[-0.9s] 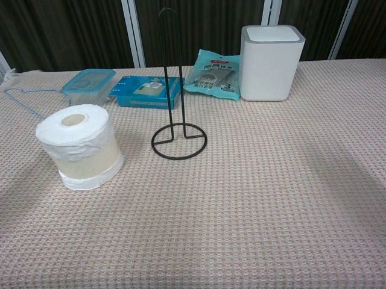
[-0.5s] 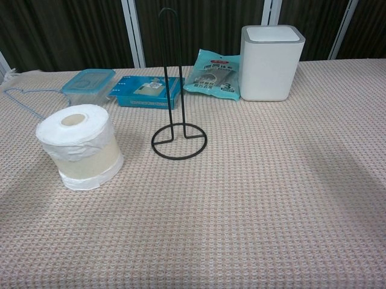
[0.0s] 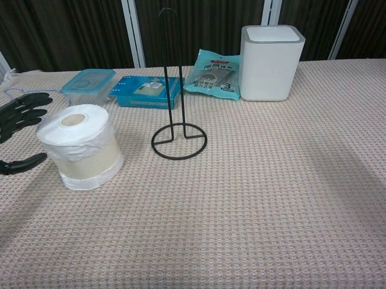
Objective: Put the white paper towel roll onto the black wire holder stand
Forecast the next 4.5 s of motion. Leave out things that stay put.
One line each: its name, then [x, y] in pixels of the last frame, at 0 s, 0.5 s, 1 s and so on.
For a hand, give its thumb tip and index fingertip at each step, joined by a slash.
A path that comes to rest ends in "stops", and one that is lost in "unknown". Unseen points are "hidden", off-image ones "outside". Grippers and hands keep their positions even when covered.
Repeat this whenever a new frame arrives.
white paper towel roll: [81, 146] [84, 144] [85, 141] [80, 132] [63, 77] hidden [145, 0] [162, 0] [172, 0] [174, 23]
black five-fingered robot hand: [46, 155]/[49, 95] [69, 151]/[68, 93] [83, 145]/[78, 91] [81, 133]/[73, 83] [62, 77]/[55, 25] outside outside outside outside outside

